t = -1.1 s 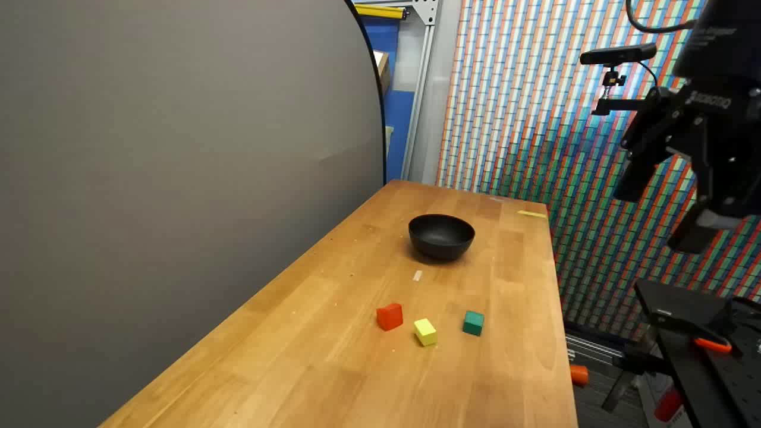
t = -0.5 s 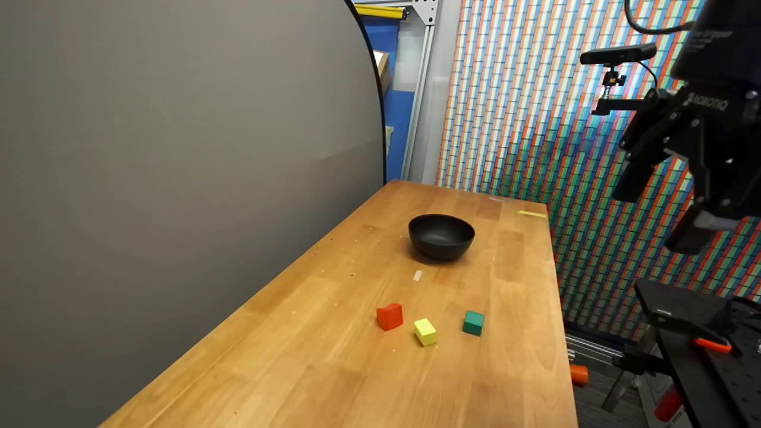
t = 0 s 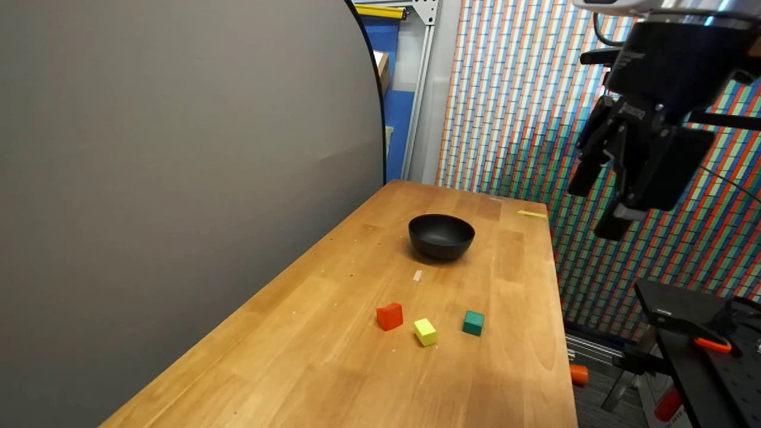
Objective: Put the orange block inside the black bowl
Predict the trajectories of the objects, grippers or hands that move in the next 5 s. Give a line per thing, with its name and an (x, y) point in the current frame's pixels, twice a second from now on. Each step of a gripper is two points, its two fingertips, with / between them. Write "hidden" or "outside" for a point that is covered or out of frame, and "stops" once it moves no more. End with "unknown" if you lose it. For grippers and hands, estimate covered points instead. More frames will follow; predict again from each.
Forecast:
orange block: (390, 316) (390, 316) (390, 316) (390, 316) (390, 316) (390, 316) (390, 316) (390, 316) (386, 315) (375, 278) (392, 232)
gripper: (575, 195)/(603, 236) (505, 203)/(502, 234) (434, 220)/(413, 247) (406, 237)/(380, 262) (402, 258)/(375, 281) (407, 281)/(378, 303) (416, 301)/(386, 324) (410, 307)/(382, 328) (398, 313)/(383, 325) (382, 281)/(366, 291) (400, 227)/(383, 232)

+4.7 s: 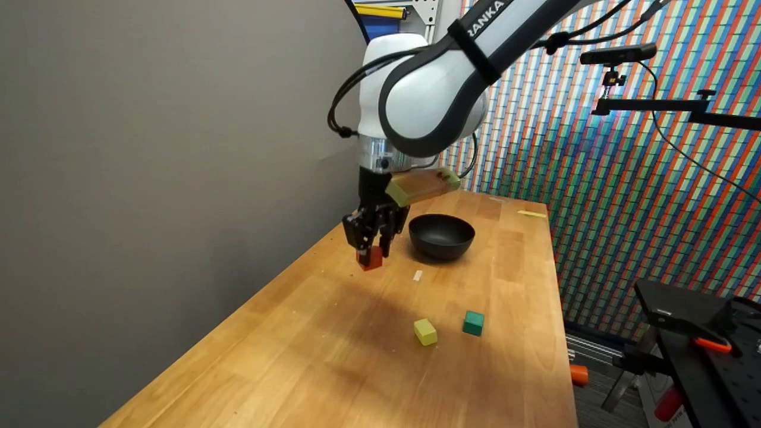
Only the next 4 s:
orange block: (370, 258) (403, 220) (439, 209) (447, 216) (448, 220) (442, 234) (442, 243) stops
gripper: (382, 257)/(365, 266) (413, 220)/(397, 224) (449, 210)/(432, 213) (465, 217)/(447, 218) (459, 221)/(441, 221) (451, 224)/(434, 224) (452, 219)/(419, 217) (437, 193)/(403, 194) (447, 159)/(416, 164)

